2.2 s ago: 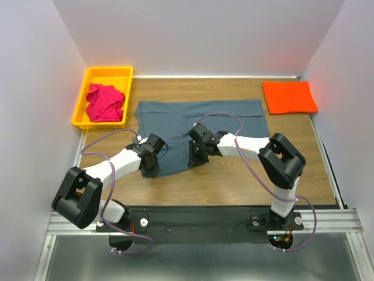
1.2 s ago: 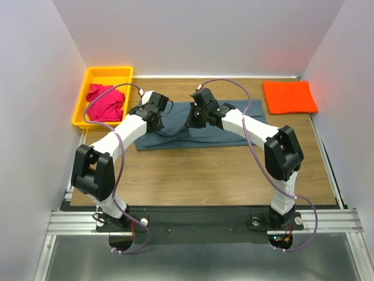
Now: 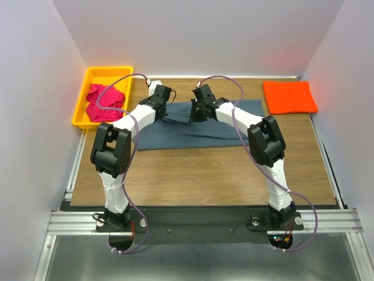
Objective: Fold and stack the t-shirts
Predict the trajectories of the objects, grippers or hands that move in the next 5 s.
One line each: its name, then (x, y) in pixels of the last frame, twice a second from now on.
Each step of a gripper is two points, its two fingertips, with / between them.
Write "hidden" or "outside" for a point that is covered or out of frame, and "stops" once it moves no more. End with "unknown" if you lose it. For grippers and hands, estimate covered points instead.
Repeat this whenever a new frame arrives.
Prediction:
left gripper: (161, 118)/(164, 118) (159, 119)/(166, 117) (148, 125)/(159, 120) (143, 141)/(156, 136) (143, 142)/(155, 136) (143, 141)/(157, 136) (155, 140)/(169, 137) (185, 131)/(198, 143) (204, 112)/(214, 147) (211, 111)/(216, 146) (207, 113)/(214, 140)
right gripper: (189, 122)/(192, 122) (187, 122)/(195, 121) (181, 121)/(192, 117) (172, 122)/(183, 118) (180, 119)/(192, 117) (197, 112)/(209, 109) (218, 122)/(232, 119) (239, 133)/(253, 133) (250, 131)/(264, 135) stops

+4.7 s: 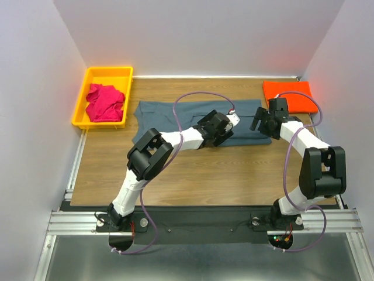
blue-grey t-shirt: (202, 124) (202, 124) (202, 124) (202, 123) (202, 122) (200, 131) (199, 137) (200, 139) (200, 139) (199, 140) (191, 138)
left gripper: (213, 111)/(217, 146) (203, 115)/(211, 137) (193, 120)/(206, 128) (171, 123)/(186, 123) (146, 133)/(162, 129) (147, 116)/(162, 112) (149, 104)/(164, 100) (153, 99)/(168, 95) (159, 110)/(175, 108) (165, 118)/(181, 116) (164, 108)/(178, 105)
right gripper: (252, 129)/(265, 135) (251, 130)/(264, 135) (250, 130)/(263, 135) (250, 133)/(263, 138) (251, 138)/(265, 145) (227, 169)/(241, 174) (206, 188)/(221, 190) (211, 180)/(226, 177) (220, 179)/(234, 173) (210, 188)/(224, 179) (185, 187)/(198, 179)

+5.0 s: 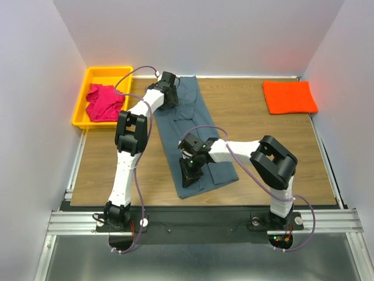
blue-grey t-shirt: (191, 138) (191, 137) (191, 137) (191, 137) (191, 137) (191, 137) (191, 137) (191, 138) (186, 126) (185, 119) (183, 117)
left gripper: (164, 108)/(178, 105) (161, 104)/(176, 101) (162, 127)/(179, 124) (163, 170)/(182, 167) (166, 190)/(182, 189) (171, 193)/(182, 194) (176, 193)/(182, 193) (176, 195)/(179, 195) (169, 171)/(172, 170) (160, 142)/(163, 141) (158, 135)/(161, 135)
right gripper: (185, 187)/(198, 179) (198, 166)/(211, 162) (212, 159)/(225, 158) (220, 166)/(233, 166) (226, 169)/(239, 169) (231, 171)/(242, 171) (233, 177)/(240, 176) (234, 178)/(238, 177) (224, 149)/(227, 148) (213, 122)/(216, 122) (212, 117)/(214, 116)

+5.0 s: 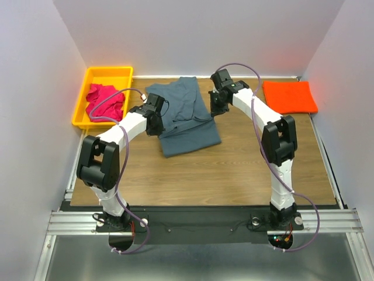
blue-grey t-shirt: (183, 117) (183, 116) (183, 115) (183, 115) (183, 115) (183, 115) (184, 116) (189, 121) (191, 125) stops
left gripper: (158, 135)/(161, 135) (158, 132)/(161, 132) (158, 132)/(161, 131) (157, 132)/(162, 130) (154, 128)/(162, 125) (153, 140)/(162, 136) (161, 152)/(166, 149) (162, 157)/(165, 155) (161, 142)/(167, 138) (162, 138)/(168, 134) (164, 134)/(170, 130)
right gripper: (212, 117)/(214, 116) (211, 117)/(213, 116) (210, 117)/(213, 117) (209, 116)/(214, 115) (210, 114)/(219, 114) (202, 122)/(212, 121) (207, 136)/(216, 136) (216, 149)/(224, 150) (213, 129)/(223, 132) (216, 126)/(225, 130) (219, 124)/(227, 128)

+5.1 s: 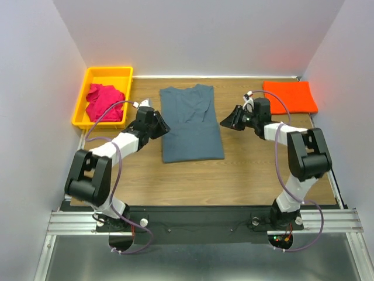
left gripper: (164, 133)/(170, 129) (166, 154)/(172, 150) (161, 157)/(167, 152) (158, 151)/(163, 144) (156, 149)/(159, 141) (155, 151)/(157, 143) (157, 153)/(161, 147) (160, 156)/(164, 150) (162, 164)/(170, 161) (164, 165)/(171, 162) (165, 164)/(171, 162)
right gripper: (220, 124)/(227, 127) (214, 144)/(222, 147) (206, 152)/(212, 155) (188, 156)/(194, 157) (177, 155)/(183, 155) (168, 165)/(175, 165) (183, 163)/(191, 164) (199, 162)/(207, 162) (215, 152)/(227, 153) (219, 154)/(230, 155) (220, 158)/(231, 159)

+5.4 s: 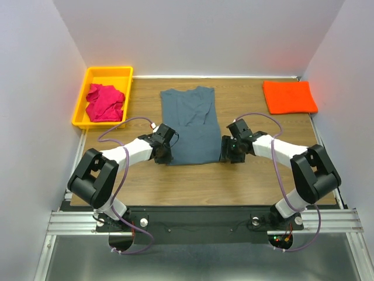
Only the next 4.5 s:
blue-grey t-shirt: (191, 127) (191, 127) (191, 127) (192, 128) (198, 142) (202, 145) (202, 137) (201, 134) (203, 132) (202, 131)
left gripper: (167, 164)/(171, 162) (167, 164)/(171, 162) (167, 164)/(170, 163) (167, 164)/(170, 163) (170, 178)/(173, 177) (173, 175)/(175, 174) (172, 157)/(174, 155) (169, 142)/(172, 140) (171, 132)/(173, 131) (169, 129)/(172, 127)
right gripper: (221, 161)/(232, 162) (220, 160)/(230, 161) (220, 160)/(226, 160) (222, 163)/(226, 162) (232, 177)/(235, 176) (240, 171)/(242, 170) (237, 150)/(239, 148) (232, 134)/(235, 134) (231, 124)/(234, 124) (227, 118)/(230, 118)

